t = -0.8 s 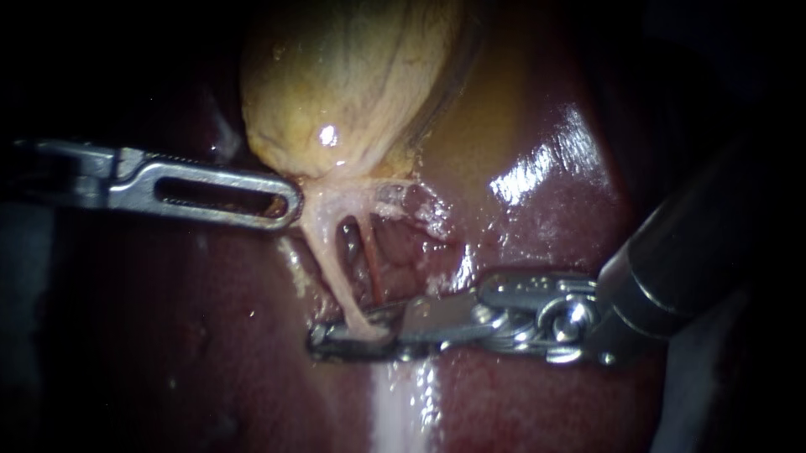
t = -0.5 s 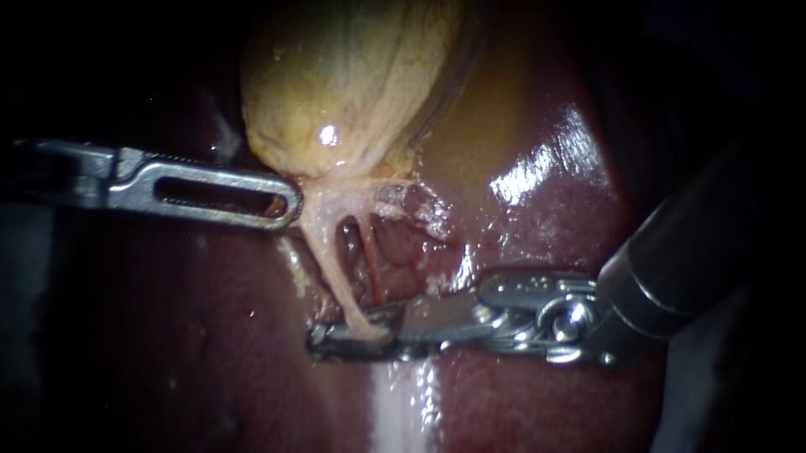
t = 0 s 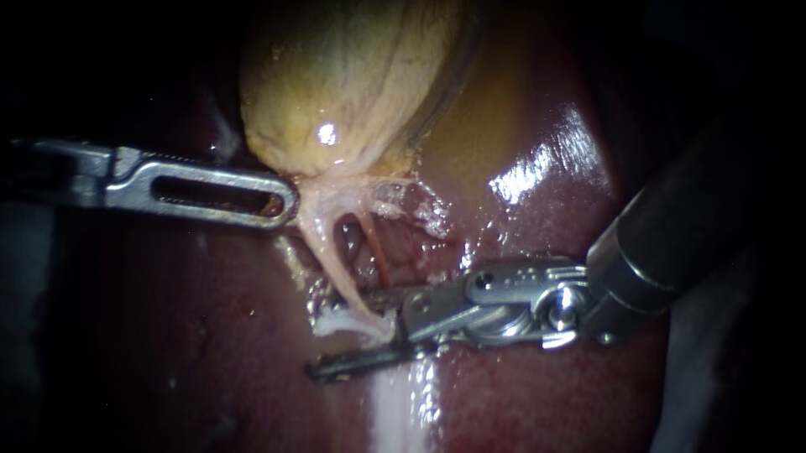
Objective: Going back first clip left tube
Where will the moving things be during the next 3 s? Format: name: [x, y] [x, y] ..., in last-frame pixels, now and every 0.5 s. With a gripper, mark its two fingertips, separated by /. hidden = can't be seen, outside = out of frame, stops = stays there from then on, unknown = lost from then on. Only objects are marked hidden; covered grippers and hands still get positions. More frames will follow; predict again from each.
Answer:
white surgical clip: [353, 325] [356, 327] [355, 328] [356, 329] [361, 332] [366, 335] [368, 336]
left gripper: [295, 205]/[293, 200] [293, 205]/[292, 200] [292, 205]/[291, 200] [293, 205]/[292, 200] [311, 209]/[310, 204] [346, 217]/[345, 212] [361, 220]/[360, 215]
right gripper: [315, 299]/[309, 372] [327, 288]/[321, 364] [411, 258]/[406, 341] [464, 232]/[461, 317] [483, 218]/[482, 303] stops

